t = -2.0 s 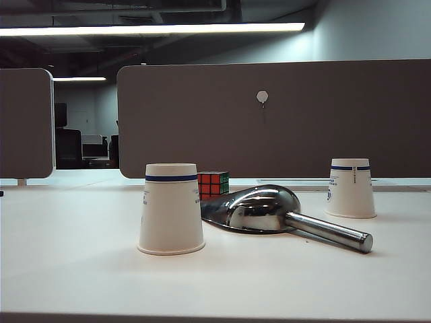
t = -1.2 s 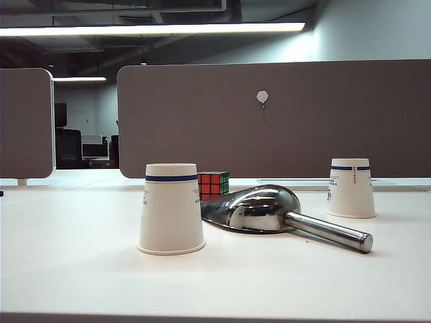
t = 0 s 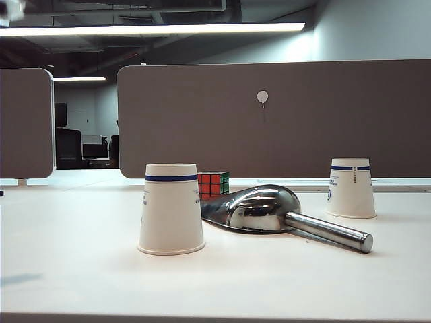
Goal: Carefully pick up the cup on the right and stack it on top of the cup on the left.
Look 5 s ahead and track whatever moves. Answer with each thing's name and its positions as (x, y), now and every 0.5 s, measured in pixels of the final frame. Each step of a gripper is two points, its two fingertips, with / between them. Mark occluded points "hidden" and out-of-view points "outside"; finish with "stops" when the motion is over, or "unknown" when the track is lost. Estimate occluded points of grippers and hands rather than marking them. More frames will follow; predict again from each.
robot's left gripper: (9, 6)/(9, 6) outside outside outside outside outside outside stops
robot's right gripper: outside outside outside outside (375, 34)/(414, 41) (364, 106)/(401, 110) (340, 136)/(381, 139) (340, 149)/(381, 150) (338, 161)/(378, 161) (335, 151)/(374, 151) (333, 164)/(370, 164)

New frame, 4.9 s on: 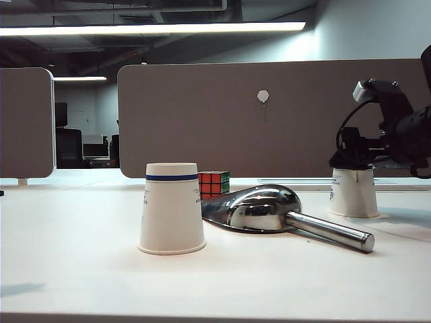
white paper cup with blue stripe: (354, 188) (357, 188) (342, 168) (302, 127) (253, 102) (203, 107) (183, 121) (167, 132) (165, 180) (167, 203) (169, 203)
robot's right gripper: (333, 164)/(370, 164) (338, 164)/(364, 164) (327, 151)/(351, 153) (286, 95)/(306, 102) (250, 49)/(269, 61) (190, 68)/(212, 83) (159, 90)/(185, 102) (135, 95)/(165, 108) (140, 133)/(170, 143) (139, 160)/(172, 171) (130, 145)/(173, 161)

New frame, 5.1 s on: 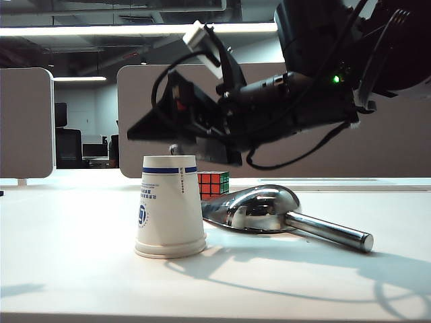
robot's left gripper: outside outside outside (6, 2)/(6, 2) outside (10, 14)/(10, 14) (8, 19)/(8, 19) (1, 31)/(1, 31) (1, 38)/(1, 38) stops
robot's right gripper: (129, 135)/(172, 152) (159, 63)/(198, 86) (307, 44)/(344, 53) (407, 4)/outside outside outside stops

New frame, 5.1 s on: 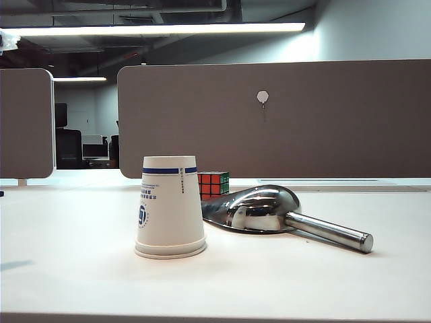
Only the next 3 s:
robot's left gripper: (2, 44)/(2, 44) (3, 69)/(3, 69) (3, 71)/(3, 71) (3, 71)/(3, 71) (2, 83)/(2, 83) outside outside

